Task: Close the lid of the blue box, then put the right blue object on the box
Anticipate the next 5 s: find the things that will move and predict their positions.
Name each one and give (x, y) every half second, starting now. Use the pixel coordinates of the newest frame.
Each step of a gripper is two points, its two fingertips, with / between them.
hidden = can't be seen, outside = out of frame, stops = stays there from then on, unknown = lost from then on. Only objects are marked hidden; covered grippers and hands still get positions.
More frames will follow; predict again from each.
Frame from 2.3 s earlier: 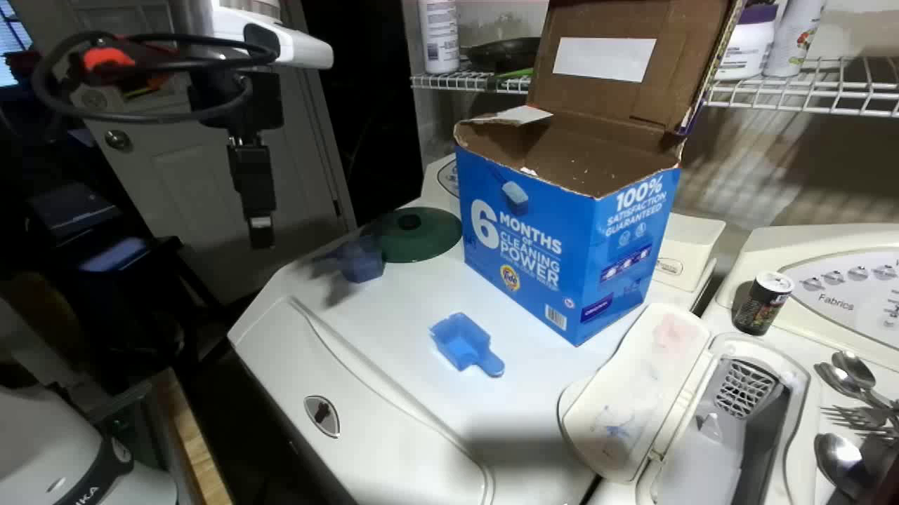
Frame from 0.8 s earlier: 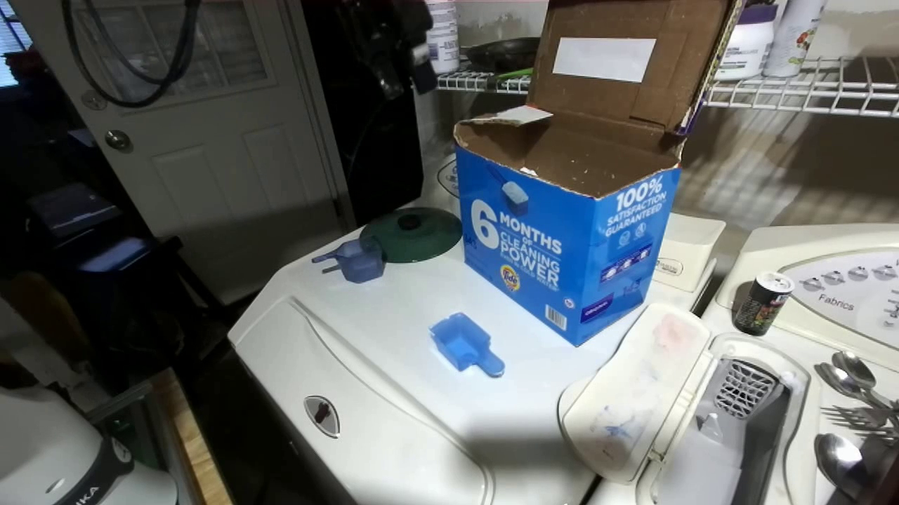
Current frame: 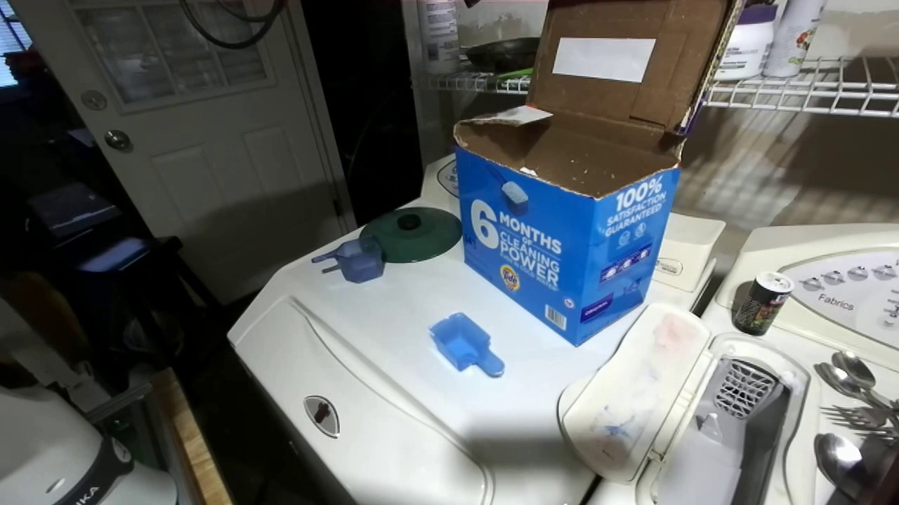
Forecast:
detergent box lid: (629, 50) (629, 50) (629, 50) (629, 50) (629, 50) (629, 50) (629, 50) (629, 50) (629, 50) (626, 53) (612, 64)

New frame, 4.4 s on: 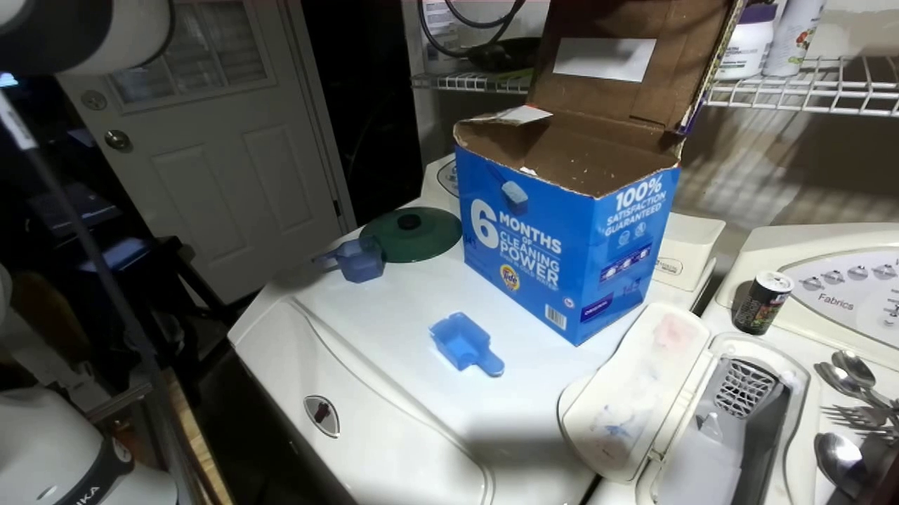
detergent box lid: (629, 50) (615, 62) (601, 73) (587, 86) (575, 112) (571, 125) (569, 136) (567, 142) (567, 129) stops
gripper: outside outside outside (637, 45)/(579, 34) (587, 91)/(542, 71) (565, 122)/(527, 99) (576, 145)/(532, 127) (568, 136)/(522, 123) (529, 98)/(483, 90) (491, 81)/(447, 73) (485, 87)/(442, 78)

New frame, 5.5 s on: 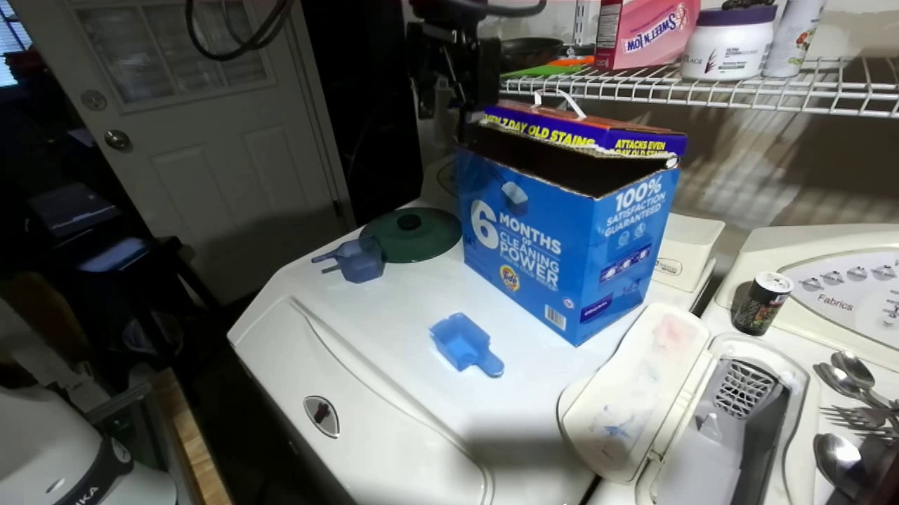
gripper: (467, 141)/(431, 119) (433, 224)/(403, 194) (421, 268)/(391, 237) (418, 275)/(389, 244) (415, 299)/(388, 266) (439, 306)/(410, 275) (459, 315)/(429, 284) (468, 321)/(440, 289) (468, 321)/(446, 284) (465, 331)/(448, 291) (463, 334)/(454, 306)

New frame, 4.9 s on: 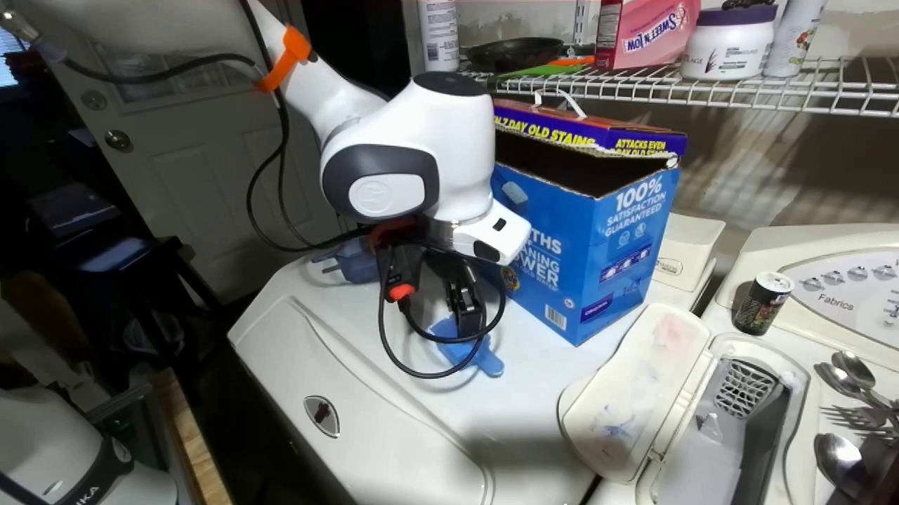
light blue plastic scoop: (465, 345) (465, 345) (465, 345) (492, 345) (491, 328) (460, 297) (424, 246) (412, 177) (426, 114) (451, 80) (483, 66)
gripper: (463, 335)/(453, 304) (464, 335)/(455, 306) (470, 337)/(464, 309) (470, 330)/(468, 323) (462, 318)/(461, 316) (436, 284)/(436, 283) (400, 234)/(400, 233) (386, 168)/(387, 169) (404, 103)/(404, 103) (429, 65)/(429, 65) (463, 51)/(464, 51)

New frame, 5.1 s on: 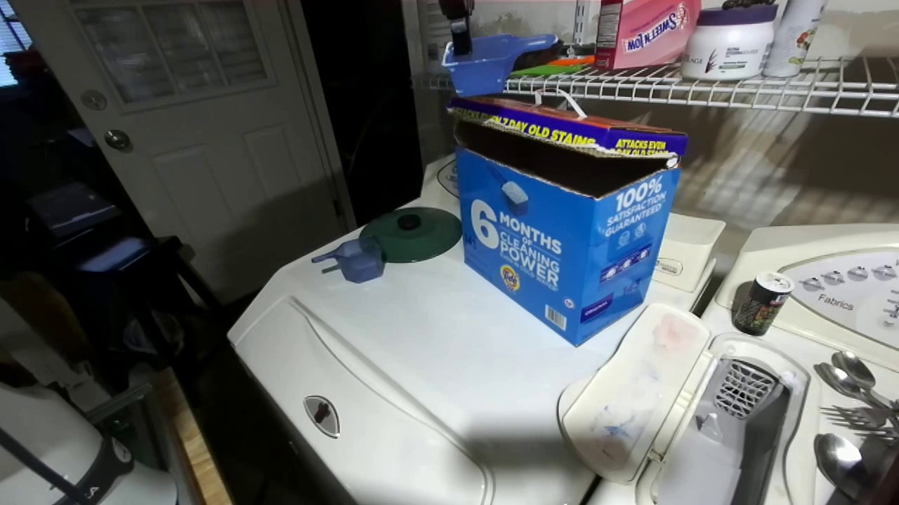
light blue plastic scoop: (487, 65) (514, 73) (537, 90) (542, 107) (542, 110) (539, 101) (530, 93) (525, 93) stops
gripper: (467, 52)/(468, 52) (498, 59)/(499, 58) (517, 76)/(517, 76) (525, 94)/(526, 93) (526, 98)/(526, 98) (520, 104)/(525, 101) (512, 105)/(526, 96) (505, 97)/(521, 87) (503, 91)/(519, 84) (502, 80)/(517, 80) (509, 71)/(521, 74)

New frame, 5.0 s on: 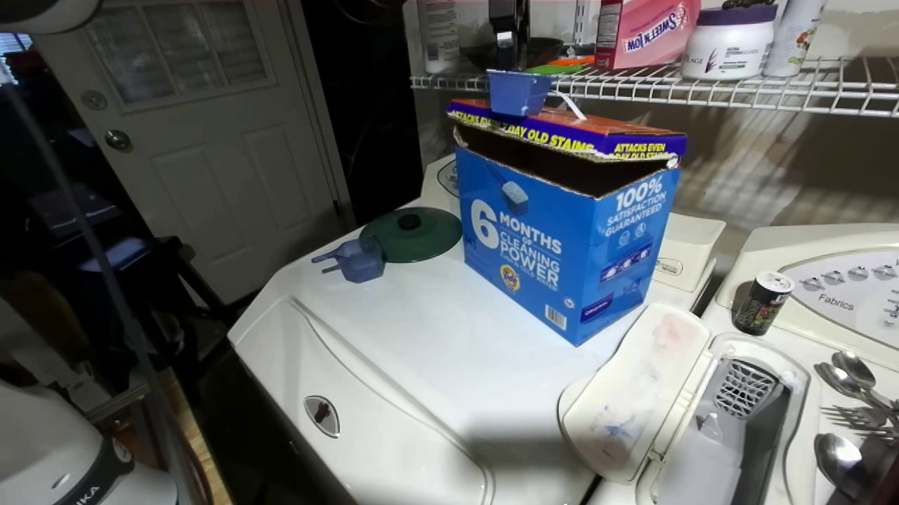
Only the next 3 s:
gripper: (509, 71)/(521, 74) (508, 46)/(512, 58) (522, 1)/(515, 28) (526, 0)/(511, 17) (489, 3)/(485, 9) (454, 12)/(468, 13) (413, 25)/(446, 28)

